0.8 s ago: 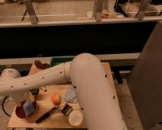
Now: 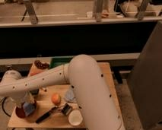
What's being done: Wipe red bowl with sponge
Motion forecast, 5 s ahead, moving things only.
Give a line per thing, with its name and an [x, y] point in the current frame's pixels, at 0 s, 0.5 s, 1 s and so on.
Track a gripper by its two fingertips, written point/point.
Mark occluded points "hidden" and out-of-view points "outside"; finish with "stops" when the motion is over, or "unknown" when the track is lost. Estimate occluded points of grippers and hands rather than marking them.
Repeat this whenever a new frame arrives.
blue sponge: [29, 108] [29, 108] [30, 108] [31, 107] [31, 107] [32, 106] [32, 106] [33, 106] [34, 105] [34, 105] [33, 104]
red bowl: [26, 109] [27, 108] [27, 108] [28, 108] [29, 108] [29, 107] [30, 107] [31, 107] stops
robot gripper: [24, 108]/[33, 104] [24, 108]/[33, 104] [25, 107]/[34, 104] [26, 107]/[35, 103] [26, 106]/[35, 103] [27, 106]/[36, 103] [28, 106]/[37, 103] [28, 105]/[37, 103] [29, 105]/[38, 102] [29, 104]/[38, 102] [28, 104]/[37, 101]

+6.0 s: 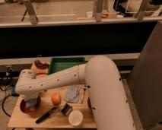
blue sponge: [31, 103] [31, 102] [32, 102] [30, 102] [26, 105] [25, 110] [31, 111] [35, 110] [38, 107] [40, 103] [37, 101]
red bowl: [30, 105] [30, 104] [30, 104] [30, 104] [30, 103] [31, 102] [34, 102] [35, 102] [35, 103] [35, 102] [35, 101]
robot gripper: [27, 102]/[36, 100] [27, 102]/[36, 100] [27, 101]/[36, 99] [25, 102]/[34, 100] [22, 105]/[31, 103] [20, 110]/[29, 107] [26, 110]/[35, 108] [30, 109]/[39, 107] [34, 106]/[43, 105] [35, 102]/[44, 100] [32, 100]/[41, 99]

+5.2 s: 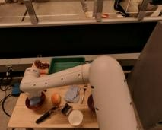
blue sponge: [35, 101] [31, 105] [32, 108] [38, 107] [40, 105] [36, 104] [30, 103] [29, 106] [33, 108] [35, 107] [35, 104]
red bowl: [35, 101] [34, 100] [32, 102] [31, 104] [30, 104] [31, 103] [31, 101] [30, 101] [28, 103] [27, 104] [27, 105]
robot gripper: [30, 100]/[40, 99] [26, 104]/[36, 102] [27, 107]/[37, 105] [33, 106]/[42, 105] [35, 104]/[44, 103] [31, 103]/[40, 101] [25, 102]/[34, 101] [25, 106]/[34, 104] [28, 107]/[37, 106] [31, 106]/[40, 104] [30, 103]/[39, 102]

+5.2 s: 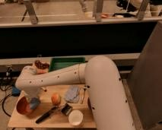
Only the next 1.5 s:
blue sponge: [35, 103] [29, 103] [25, 105] [23, 108]
robot gripper: [30, 102]/[39, 101] [25, 102]/[34, 100] [20, 104]/[29, 102] [18, 107]/[28, 105]

